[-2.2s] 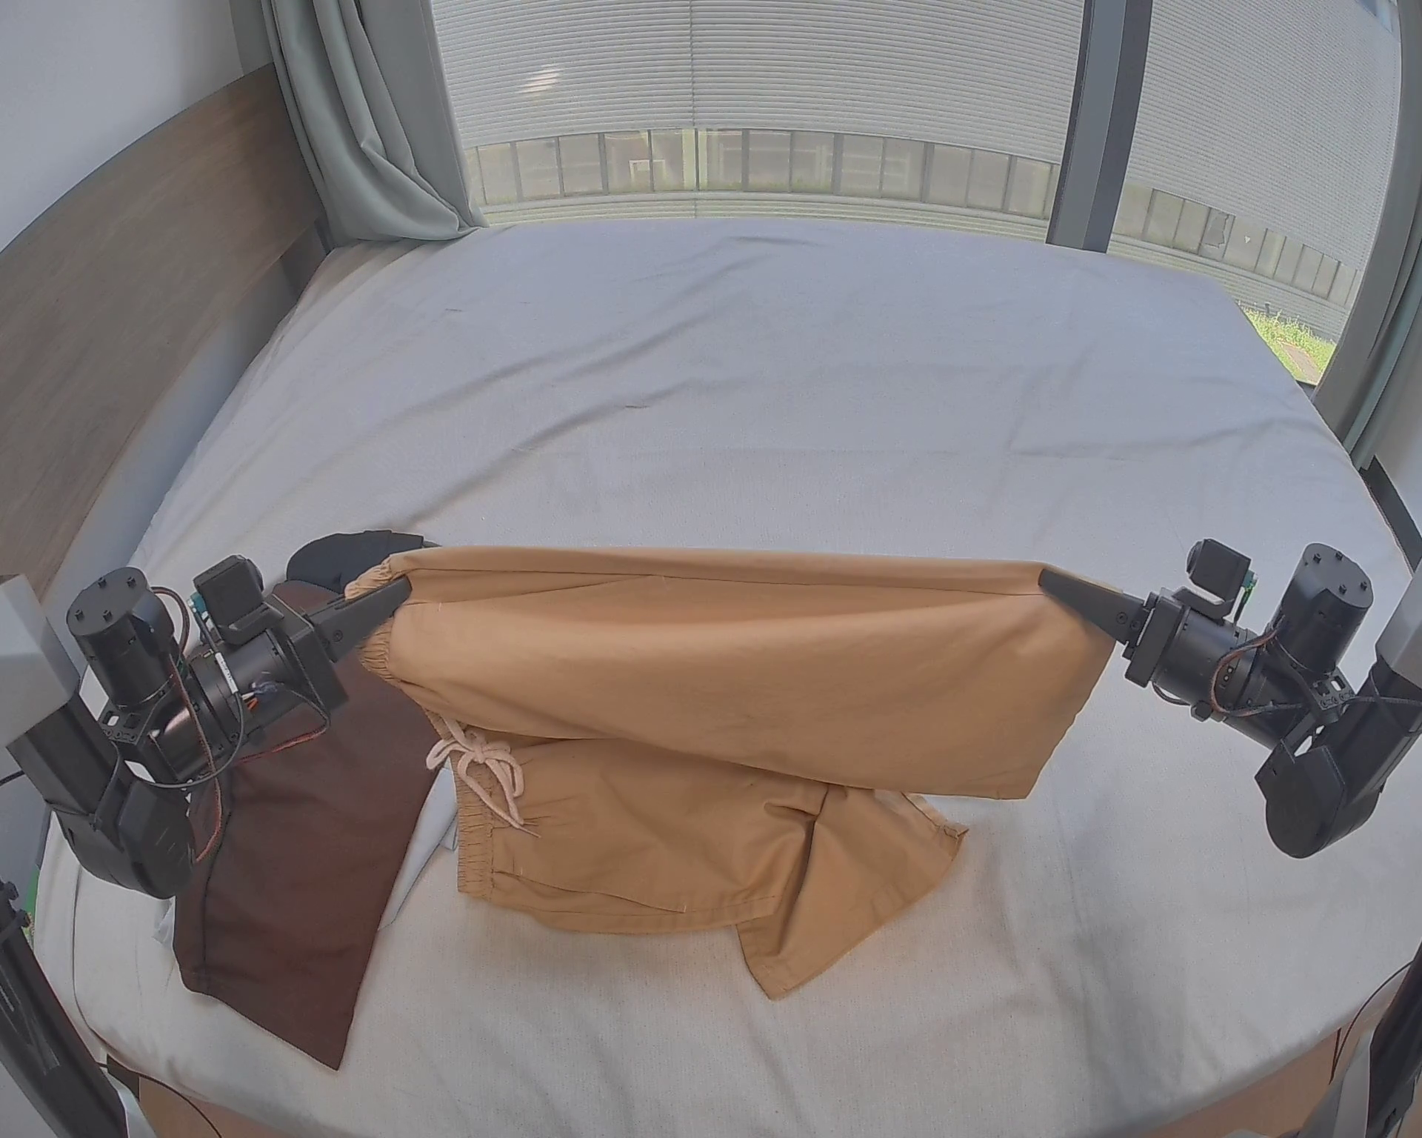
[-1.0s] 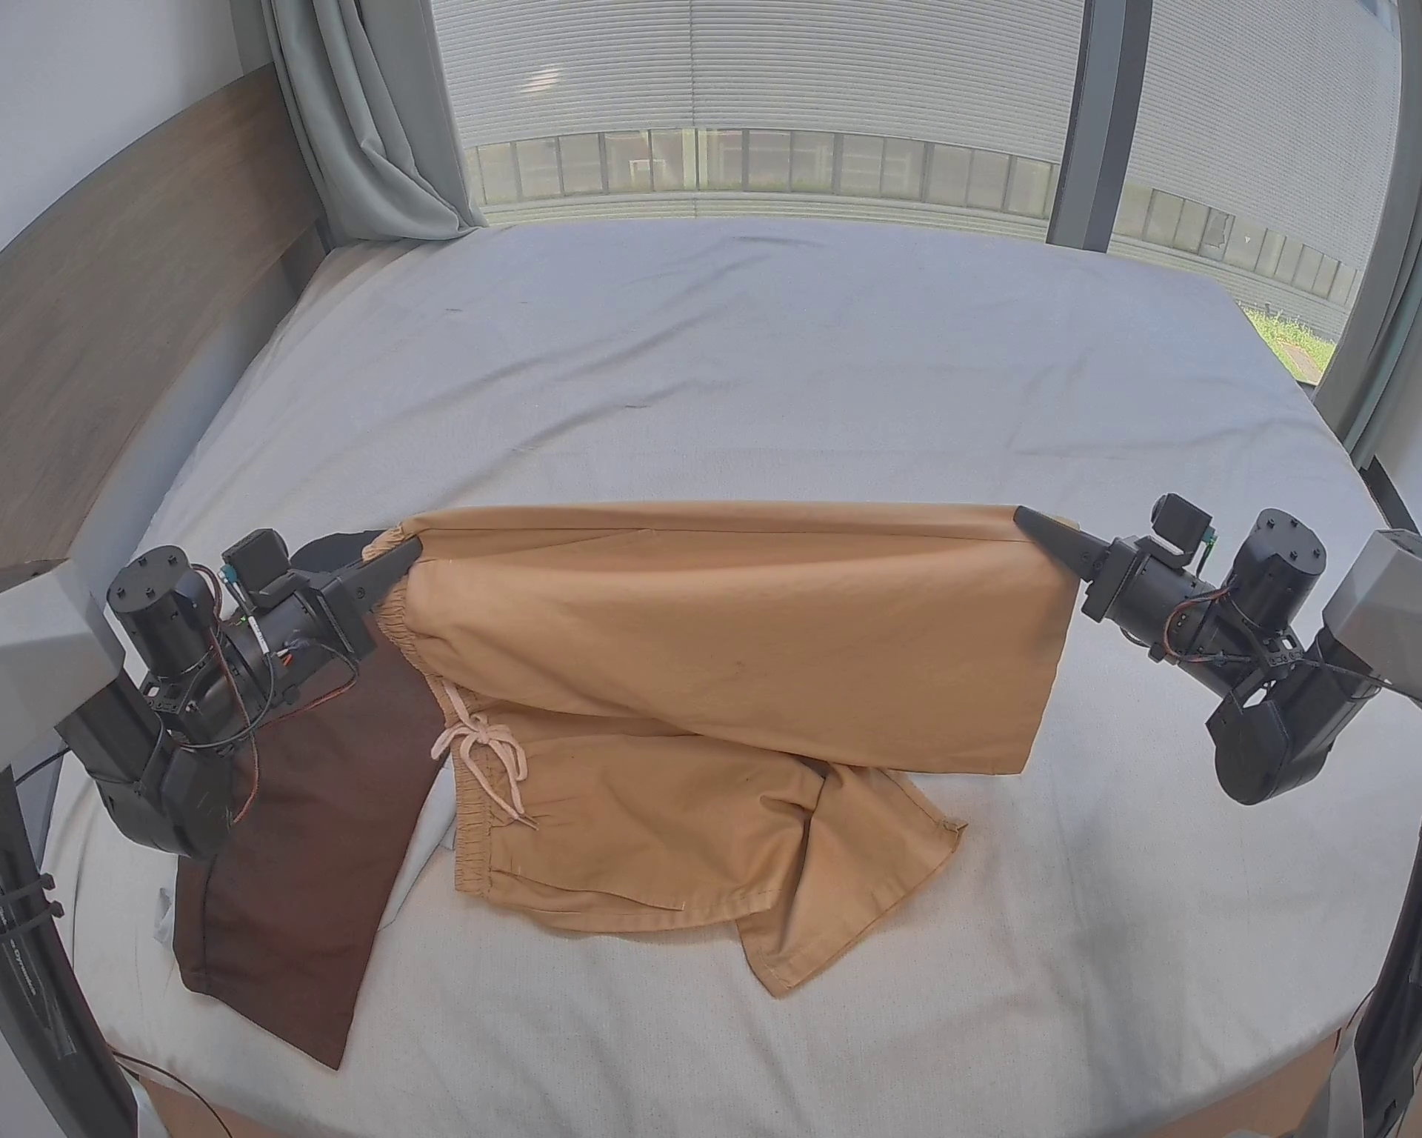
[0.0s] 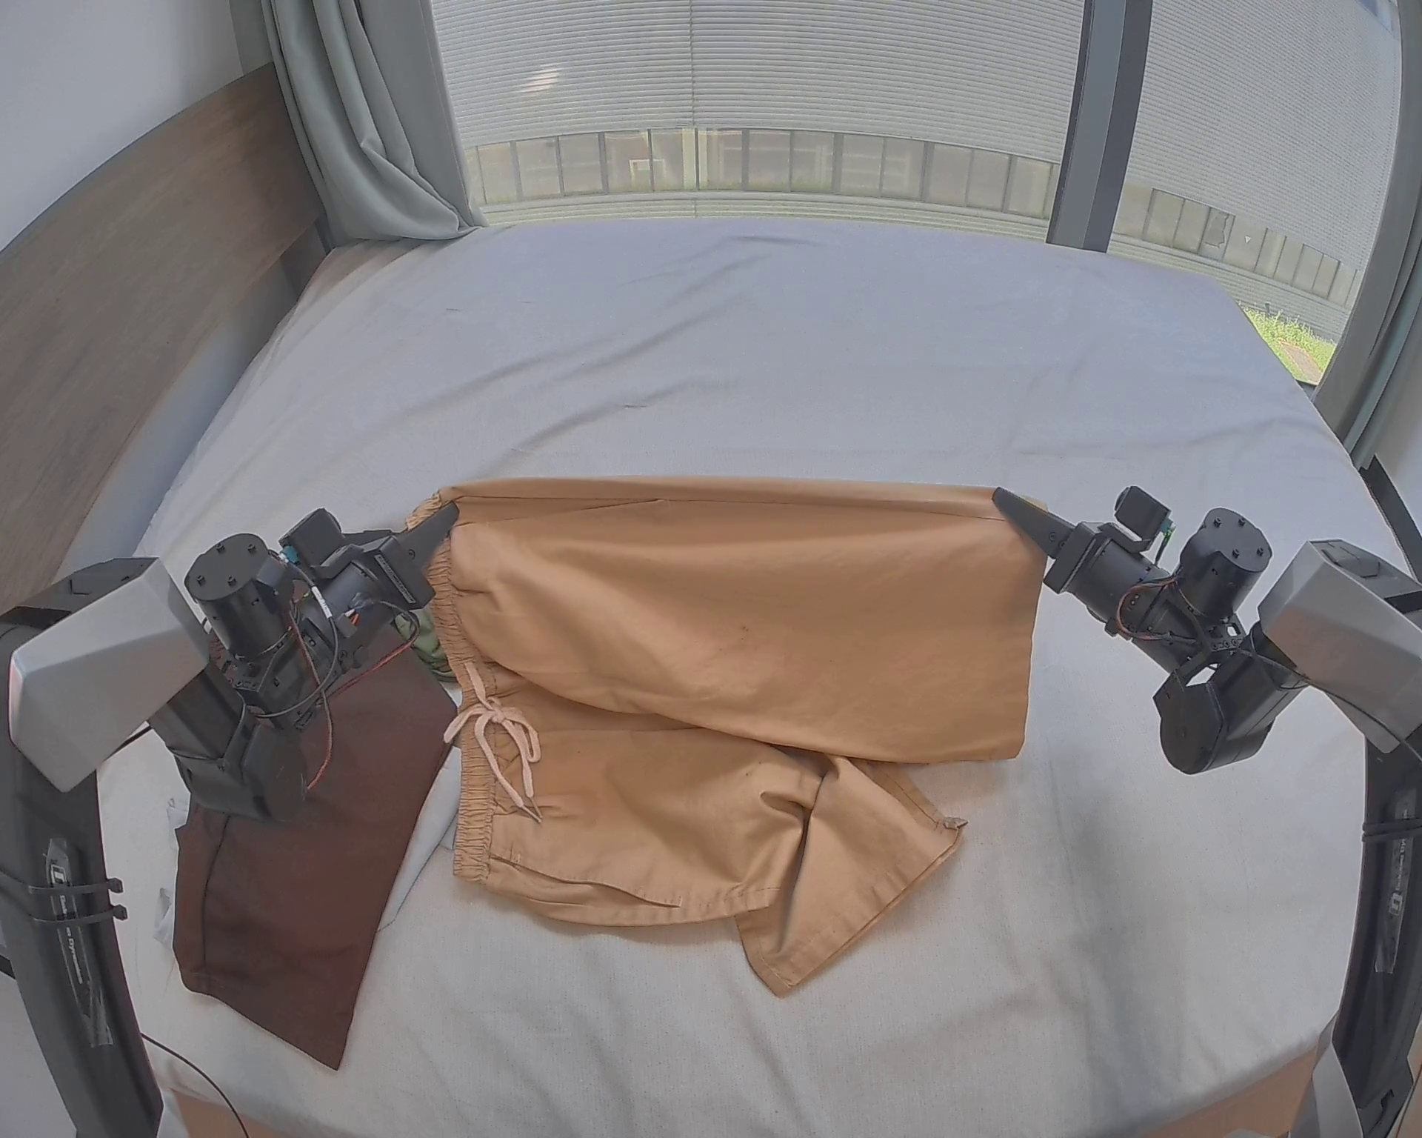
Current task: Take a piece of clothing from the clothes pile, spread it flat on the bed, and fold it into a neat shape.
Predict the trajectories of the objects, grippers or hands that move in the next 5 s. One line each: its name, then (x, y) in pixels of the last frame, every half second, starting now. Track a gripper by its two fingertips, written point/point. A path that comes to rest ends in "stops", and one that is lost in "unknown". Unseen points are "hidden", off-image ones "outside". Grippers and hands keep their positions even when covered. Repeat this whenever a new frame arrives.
tan drawstring shorts: (726, 691) (724, 696) (724, 698) (722, 698) (722, 698) (713, 720) stops
robot's left gripper: (445, 513)/(449, 512) (456, 522)/(459, 520) (460, 522)/(463, 520) (465, 521)/(467, 520) (462, 526)/(476, 519) (453, 560)/(497, 525) (429, 604)/(473, 566) (385, 644)/(413, 616) (350, 666)/(396, 703) (344, 715)/(403, 792) (354, 723)/(414, 795)
robot's right gripper: (1005, 491)/(1006, 491) (988, 490)/(990, 490) (977, 493)/(979, 493) (967, 488)/(969, 488) (965, 486)/(970, 487) (945, 510)/(987, 514) (926, 560)/(972, 559) (918, 636)/(966, 631) (928, 673)/(976, 663) (917, 741)/(967, 731) (922, 789)/(977, 787)

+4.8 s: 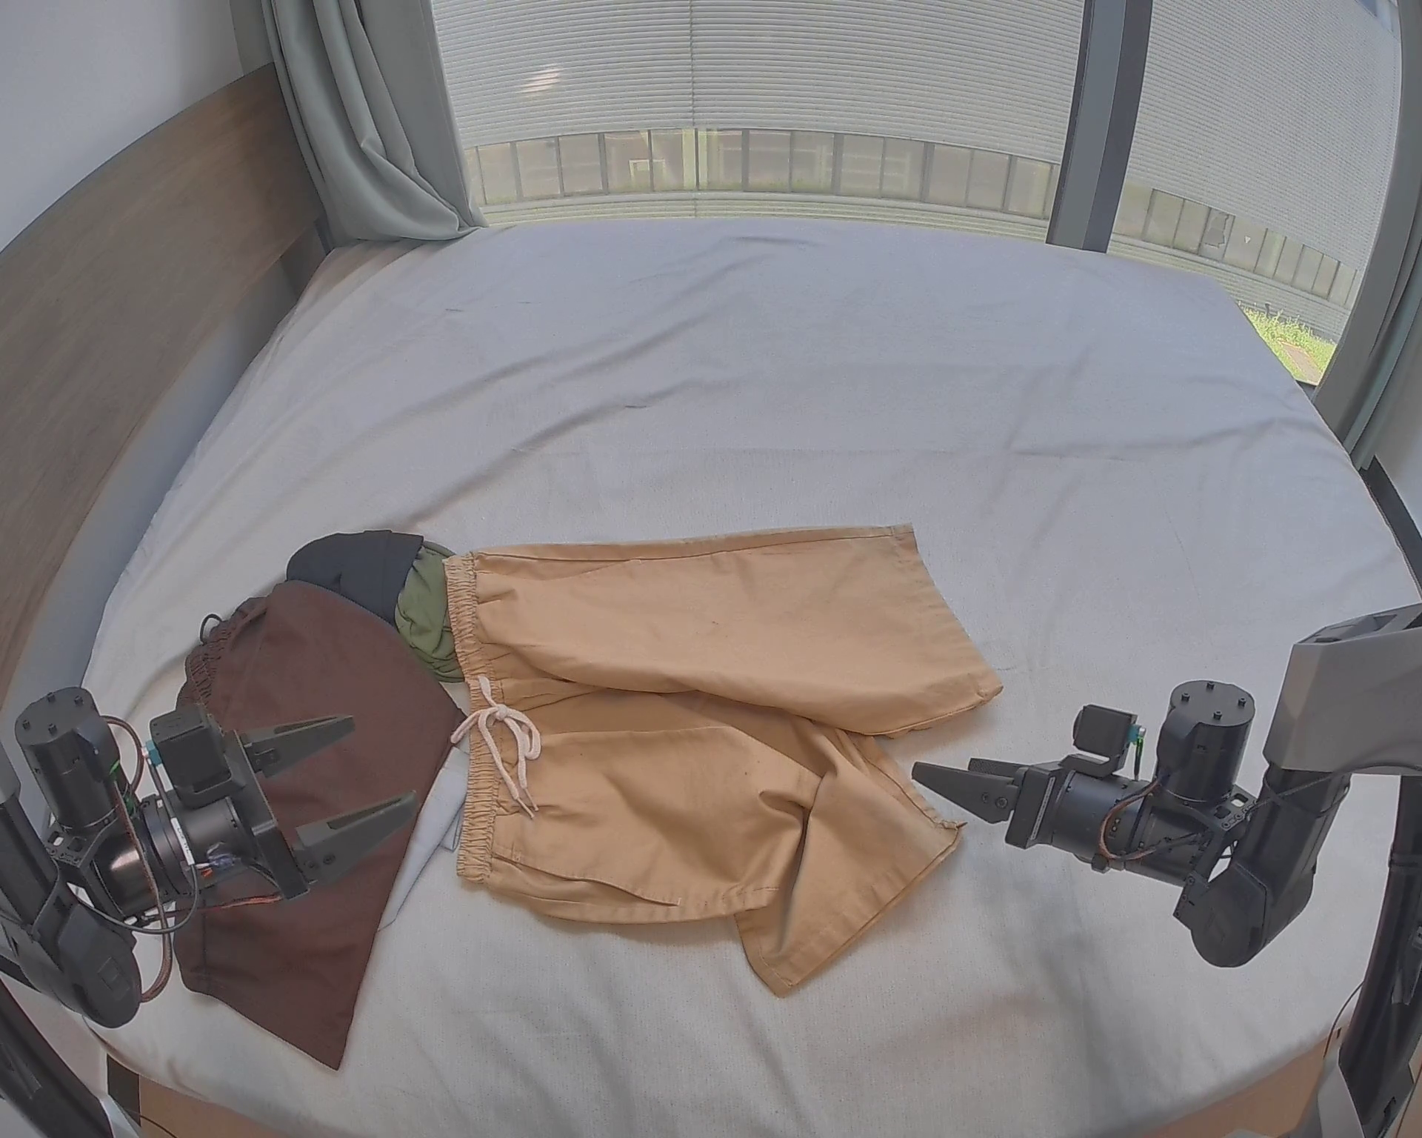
robot's left gripper: (351, 726)/(410, 800) (356, 719)/(418, 805) (365, 721)/(426, 814) (370, 726)/(430, 821) (372, 730)/(432, 824) (374, 733)/(434, 827) (380, 738)/(439, 833) (384, 741)/(443, 837) (387, 743)/(446, 840) stops
robot's right gripper: (918, 766)/(972, 761) (927, 809)/(983, 815) (916, 823)/(969, 842) (912, 799)/(955, 828) (941, 803)/(944, 805) (970, 742)/(973, 744) (986, 682)/(988, 684) (978, 683)/(981, 685) (963, 685)/(1006, 702) (930, 807)/(984, 807) (896, 874)/(953, 867)

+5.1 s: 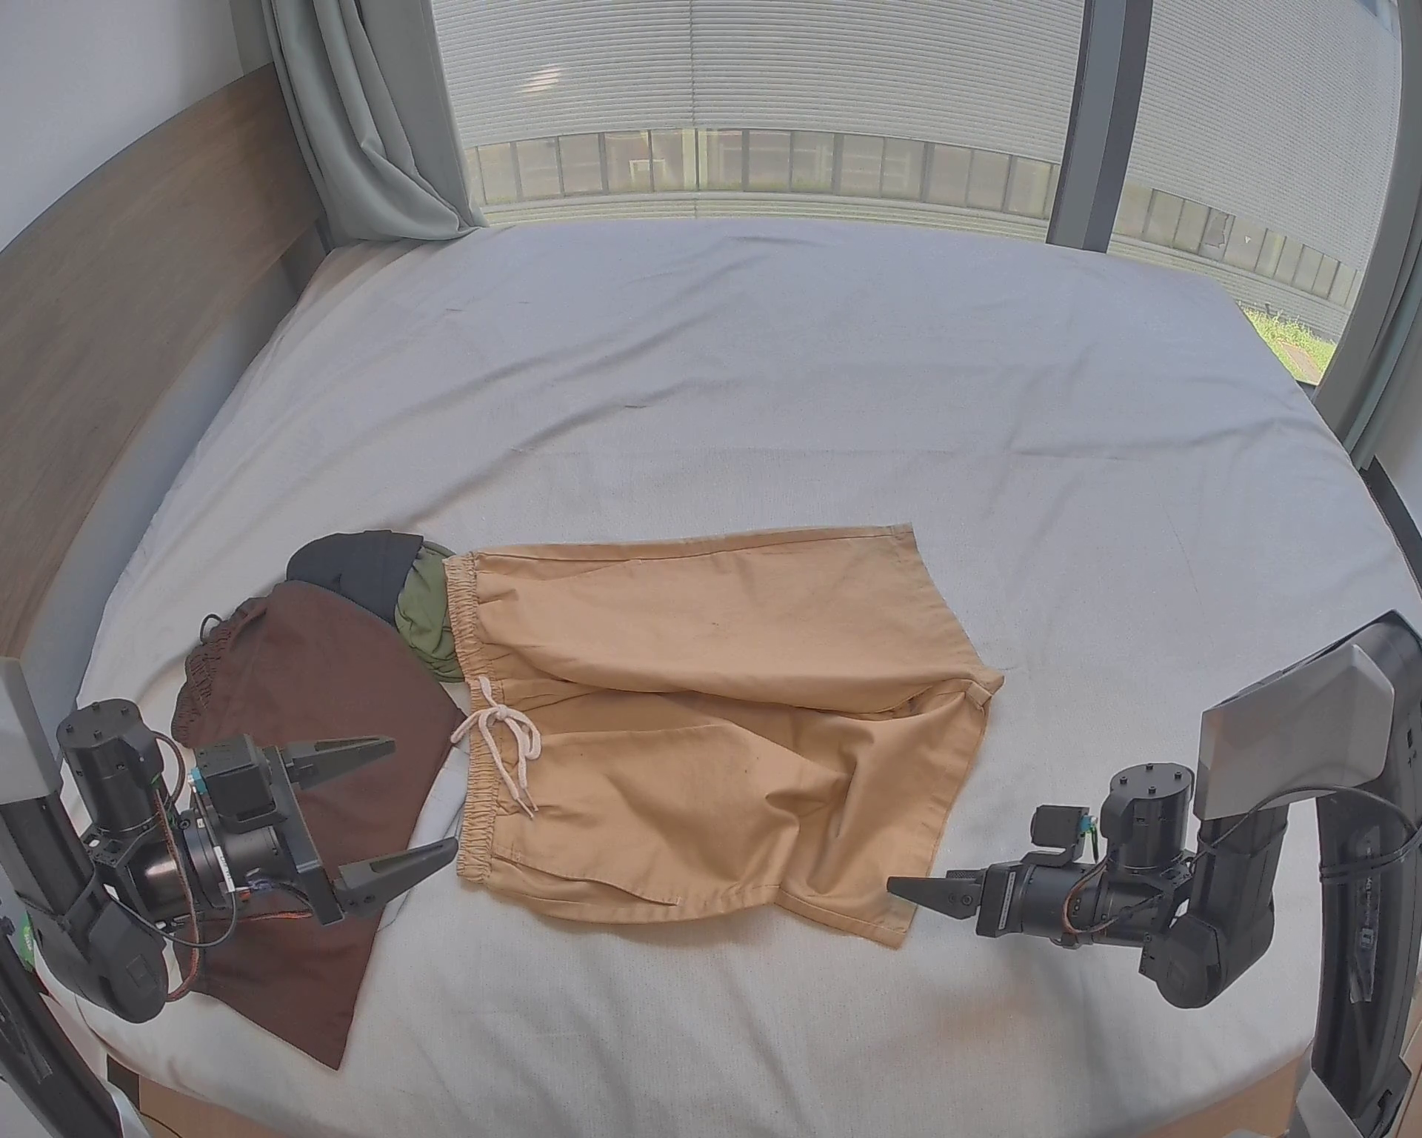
robot's left gripper: (393, 748)/(451, 845) (393, 748)/(451, 845) (394, 750)/(452, 846) (395, 751)/(453, 847) (395, 753)/(453, 848) (395, 753)/(453, 847) (396, 753)/(454, 847) (397, 755)/(455, 849) (399, 758)/(456, 851) (408, 785)/(462, 859) (424, 832)/(473, 879)
robot's right gripper: (891, 879)/(949, 872) (870, 894)/(928, 887) (876, 898)/(907, 894) (911, 903)/(914, 903) (971, 871)/(974, 871) (991, 852)/(994, 852) (964, 863)/(1006, 857) (948, 900)/(998, 885) (965, 883)/(975, 880) stops

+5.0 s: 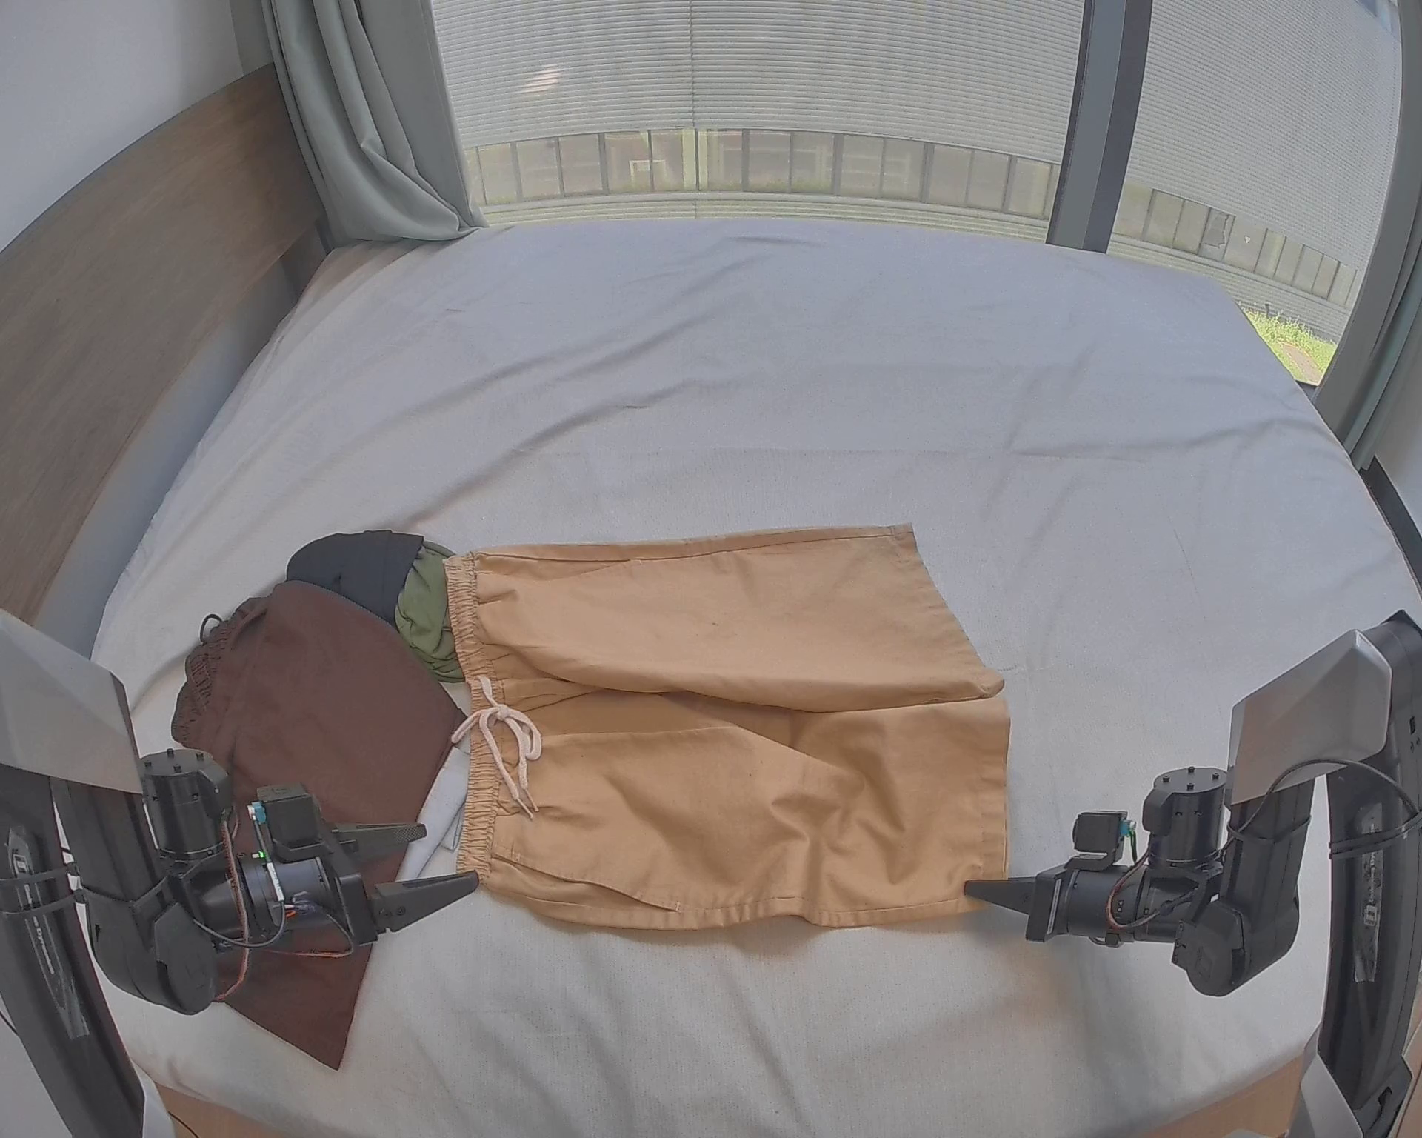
tan drawstring shorts: (726, 725) (726, 725) (726, 725) (726, 725) (726, 725) (726, 729) (726, 736) (731, 756) (735, 771) stops
robot's left gripper: (424, 832)/(473, 879) (421, 846)/(469, 856) (438, 844)/(490, 839) (456, 858)/(510, 853) (473, 856)/(530, 847) (497, 857)/(501, 856) (481, 868)/(485, 868) (462, 894)/(465, 894) (458, 921)/(461, 921) (456, 930)/(461, 931) (441, 923)/(490, 946)
robot's right gripper: (968, 884)/(971, 883) (967, 885)/(970, 884) (969, 883)/(972, 882) (968, 886)/(971, 885) (970, 889)/(973, 888) (969, 891)/(972, 890) (976, 907)/(979, 906) (991, 937)/(994, 936) (1000, 959)/(1003, 958) (1003, 964)/(1006, 963) (975, 971)/(1028, 944)

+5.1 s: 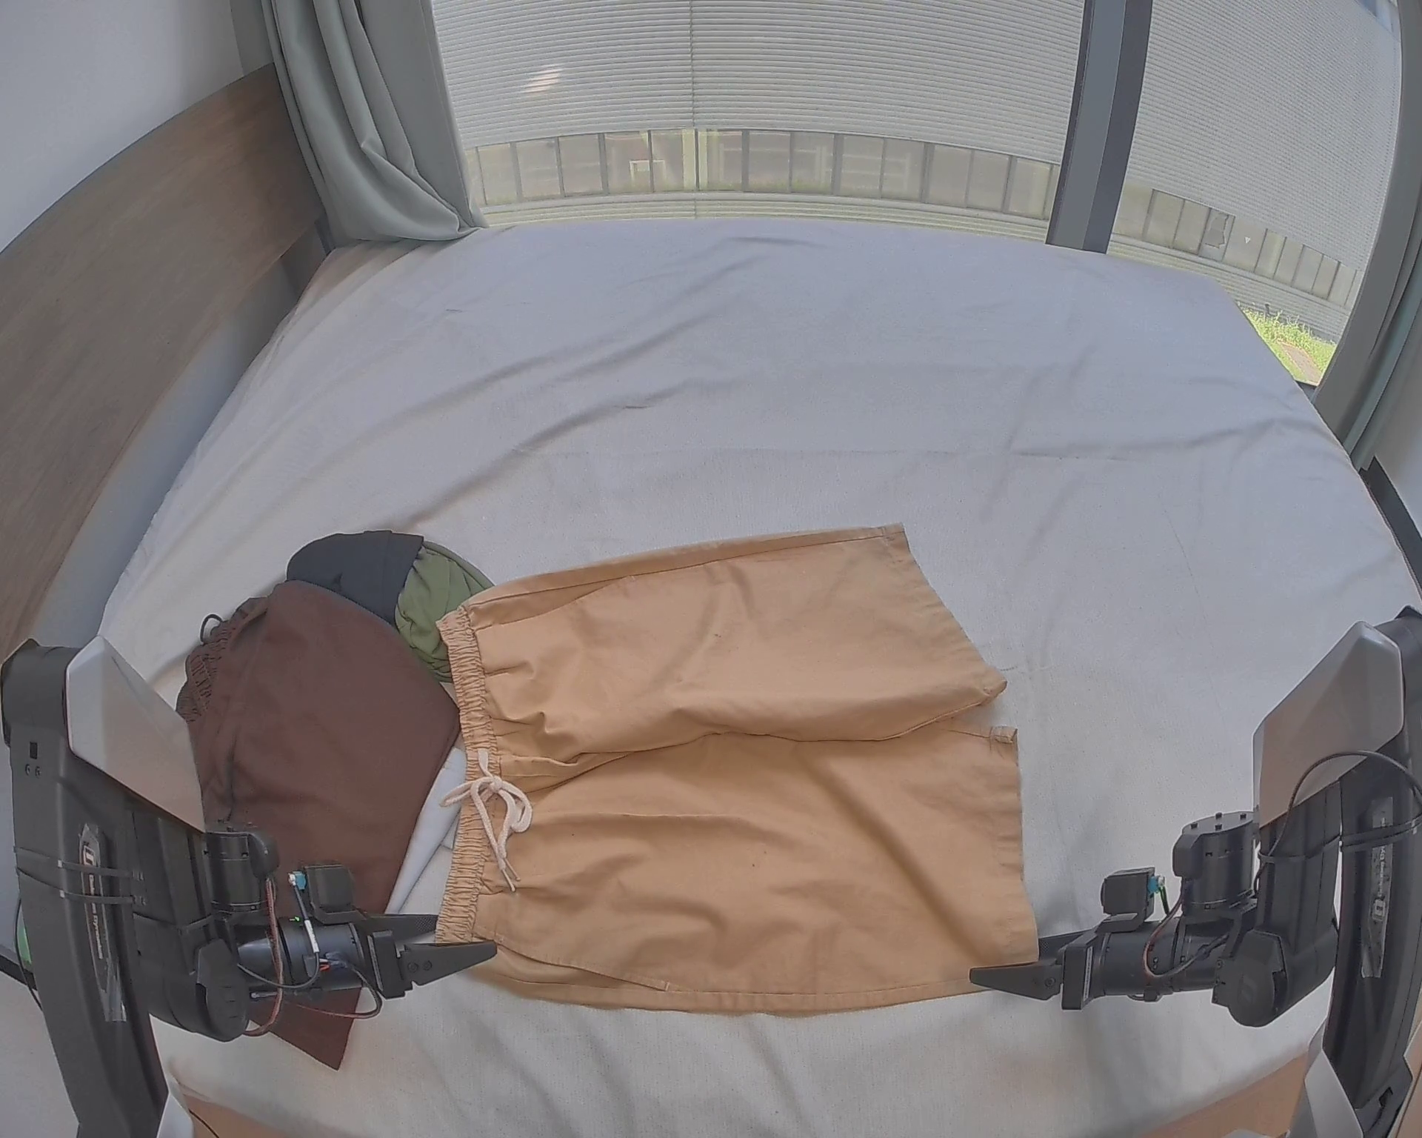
robot's left gripper: (443, 926)/(492, 950) (448, 922)/(497, 945) (469, 932)/(472, 934) (469, 932)/(472, 933) (470, 929)/(473, 931) (467, 924)/(470, 926) (456, 946)/(459, 947) (453, 965)/(456, 967) (457, 930)/(460, 931) (461, 883)/(464, 884) (457, 854)/(460, 854)
robot's right gripper: (975, 970)/(1027, 943) (975, 969)/(1027, 942) (971, 965)/(1023, 938) (967, 971)/(1019, 943) (990, 967)/(1003, 961) (999, 966)/(1002, 964) (1008, 981)/(1011, 979) (1009, 978)/(1012, 975) (1005, 928)/(1008, 926) (1007, 876)/(1010, 874) (1022, 858)/(1024, 856)

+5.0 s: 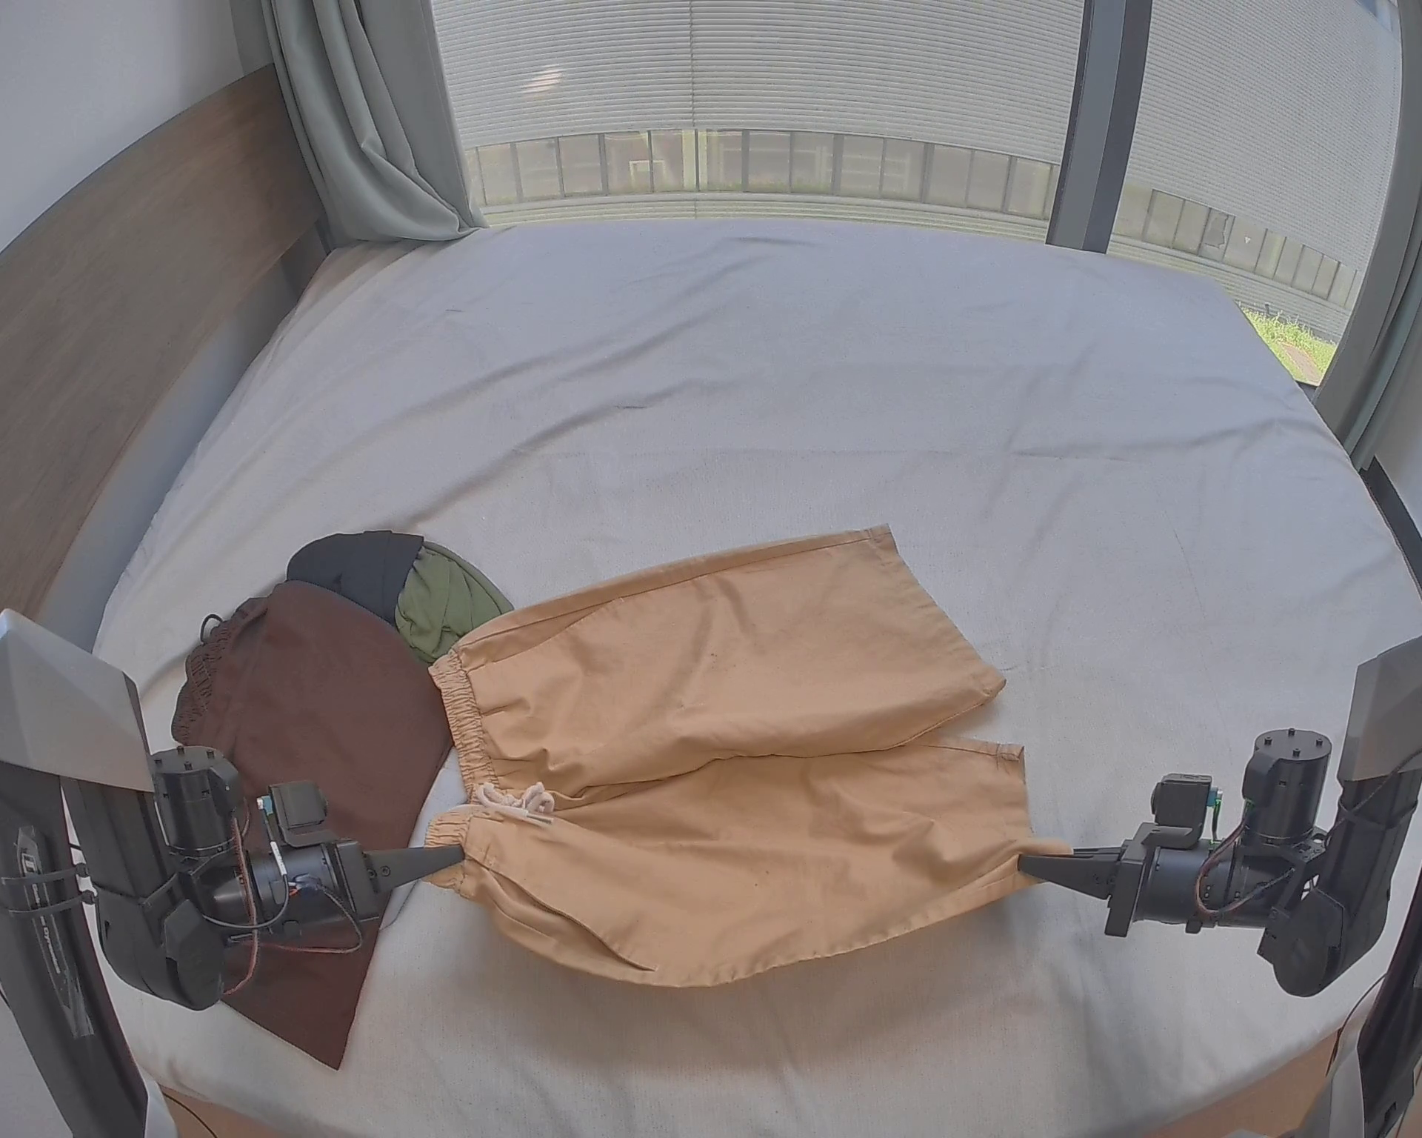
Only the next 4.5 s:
tan drawstring shorts: (735, 762) (733, 745) (730, 728) (730, 712) (731, 697) (733, 682) (732, 673) stops
robot's left gripper: (457, 854)/(460, 854) (449, 828)/(451, 828) (442, 806)/(445, 805) (431, 769)/(434, 767) (426, 742)/(429, 739) (423, 708)/(425, 705) (427, 681)/(430, 678) (423, 657)/(425, 653) (424, 660)/(427, 656) (432, 669)/(434, 666)
robot's right gripper: (1022, 858)/(1024, 856) (1036, 832)/(1038, 829) (1050, 786)/(1052, 784) (1055, 725)/(1057, 722) (1035, 665)/(1037, 664) (1023, 602)/(1025, 601) (1014, 536)/(1016, 536) (977, 507)/(979, 508) (944, 509)/(946, 509) (922, 520)/(925, 521)

